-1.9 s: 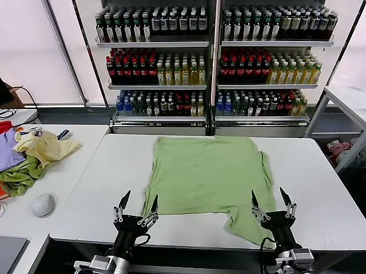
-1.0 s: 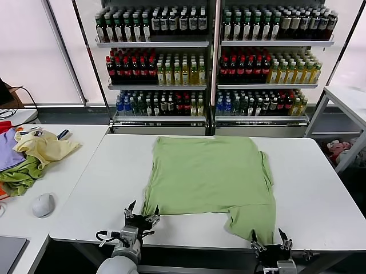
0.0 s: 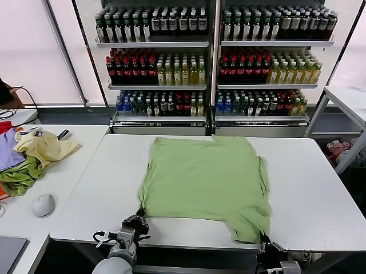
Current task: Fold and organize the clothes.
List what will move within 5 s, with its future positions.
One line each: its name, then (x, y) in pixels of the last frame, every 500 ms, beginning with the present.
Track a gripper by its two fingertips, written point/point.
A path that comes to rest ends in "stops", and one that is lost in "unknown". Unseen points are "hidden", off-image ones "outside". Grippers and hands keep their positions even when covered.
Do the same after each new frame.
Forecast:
light green shirt: (208, 182) (207, 174) (207, 167) (206, 167) (206, 166) (206, 166) (206, 166) (208, 171) (209, 176) (210, 183) (211, 191)
robot's left gripper: (141, 212)/(143, 212) (141, 197)/(142, 197) (146, 184)/(148, 184) (152, 175)/(153, 175) (145, 173)/(152, 174) (138, 176)/(157, 181) (143, 181)/(155, 183) (148, 185)/(149, 185) (149, 191)/(151, 191) (144, 209)/(145, 209) (136, 211)/(145, 213)
robot's right gripper: (265, 227)/(263, 227) (272, 201)/(270, 201) (268, 177)/(266, 177) (258, 169)/(256, 169) (263, 170)/(252, 172) (279, 184)/(256, 184) (268, 192)/(257, 192) (265, 193)/(263, 193) (273, 204)/(271, 204) (279, 221)/(277, 221) (287, 204)/(272, 206)

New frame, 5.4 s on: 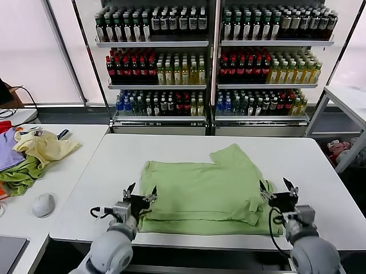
light green shirt: (212, 197) (212, 197) (210, 197) (209, 197) (207, 197) (206, 197) (206, 201) (206, 204) (206, 208) (206, 209) (201, 207)
robot's left gripper: (133, 189)/(153, 192) (141, 162)/(161, 164) (140, 161)/(159, 162) (142, 167)/(158, 168) (147, 172)/(153, 172) (147, 167)/(148, 167) (146, 167)/(147, 167) (145, 185)/(147, 185) (139, 189)/(151, 190) (131, 201)/(152, 202) (138, 207)/(146, 207)
robot's right gripper: (283, 178)/(260, 180) (261, 153)/(242, 154) (252, 145)/(234, 146) (242, 152)/(229, 152) (235, 153)/(233, 153) (238, 147)/(236, 147) (249, 157)/(247, 157) (261, 180)/(260, 180) (266, 186)/(255, 186) (273, 187)/(251, 187) (275, 185)/(253, 184)

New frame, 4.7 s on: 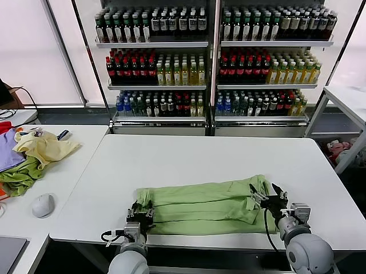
light green shirt: (206, 209) (197, 206) (153, 199) (156, 198) (172, 199) (172, 199) (172, 199) (172, 199) (159, 196) (132, 190) (138, 185)
robot's left gripper: (134, 205)/(150, 205) (135, 204)/(138, 204) (85, 185)/(87, 185) (126, 167)/(127, 167) (175, 171)/(177, 170) (173, 175)/(186, 173) (135, 183)/(157, 182) (140, 194)/(151, 195) (142, 191)/(143, 191) (102, 166)/(103, 166) (134, 162)/(135, 161)
robot's right gripper: (274, 186)/(252, 186) (276, 183)/(254, 183) (274, 181)/(252, 180) (272, 182)/(250, 181) (273, 182)/(251, 181) (271, 182)/(250, 182) (270, 184)/(248, 183) (270, 182)/(248, 182) (273, 182)/(251, 181) (271, 180)/(249, 179) (270, 178)/(248, 177)

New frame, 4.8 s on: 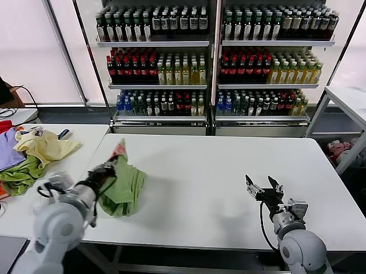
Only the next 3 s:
light green shirt: (121, 186) (162, 183) (174, 187) (183, 190) (183, 189) (206, 182) (222, 178)
robot's left gripper: (108, 157)/(109, 157) (176, 167)/(177, 167) (206, 169)/(217, 169) (164, 165)/(186, 162) (135, 171)/(158, 168) (133, 173)/(155, 170) (134, 174)/(158, 172)
robot's right gripper: (270, 179)/(248, 178) (272, 178)/(250, 176) (268, 175)/(246, 173) (233, 177)/(213, 176) (211, 183)/(200, 183) (228, 173)/(226, 173) (261, 159)/(252, 160)

